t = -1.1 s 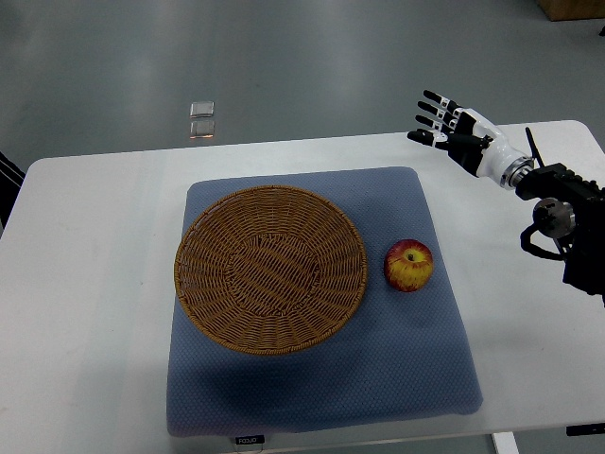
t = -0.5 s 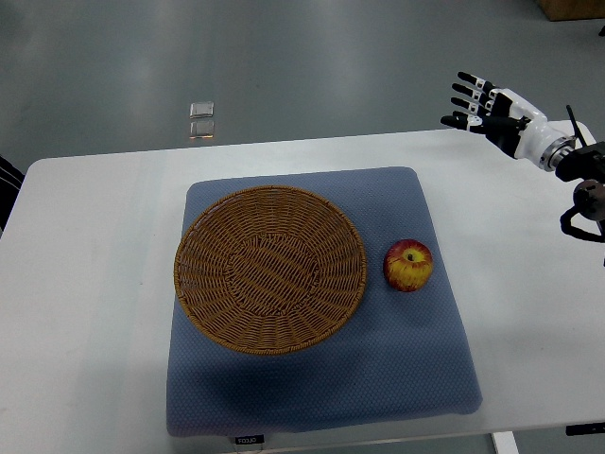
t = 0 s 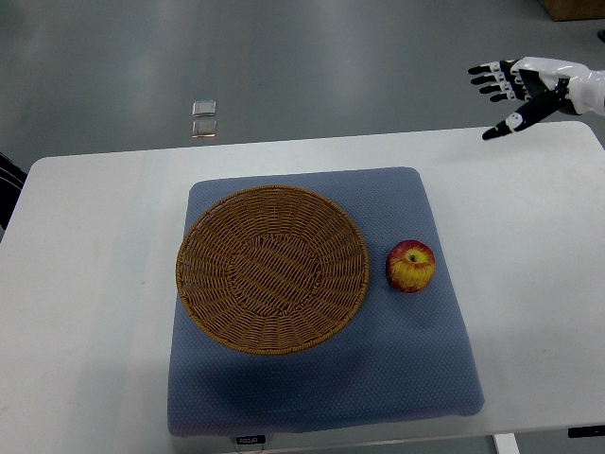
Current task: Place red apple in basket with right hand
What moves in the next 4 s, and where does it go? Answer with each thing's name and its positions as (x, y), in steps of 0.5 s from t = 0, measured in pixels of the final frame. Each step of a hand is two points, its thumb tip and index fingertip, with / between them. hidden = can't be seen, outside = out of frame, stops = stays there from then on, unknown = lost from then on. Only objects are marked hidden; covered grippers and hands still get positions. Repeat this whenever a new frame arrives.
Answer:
red apple: (408, 266) (408, 266) (408, 266) (408, 266) (403, 230) (357, 243) (311, 257) (275, 267) (277, 265)
black and white robot hand: (483, 137)/(469, 71) (454, 212)/(422, 147) (424, 288)/(374, 222) (418, 287)/(380, 247) (410, 252)/(377, 214) (369, 265)/(328, 224) (327, 278)/(279, 233) (300, 266)/(254, 219) (327, 155)/(328, 110)

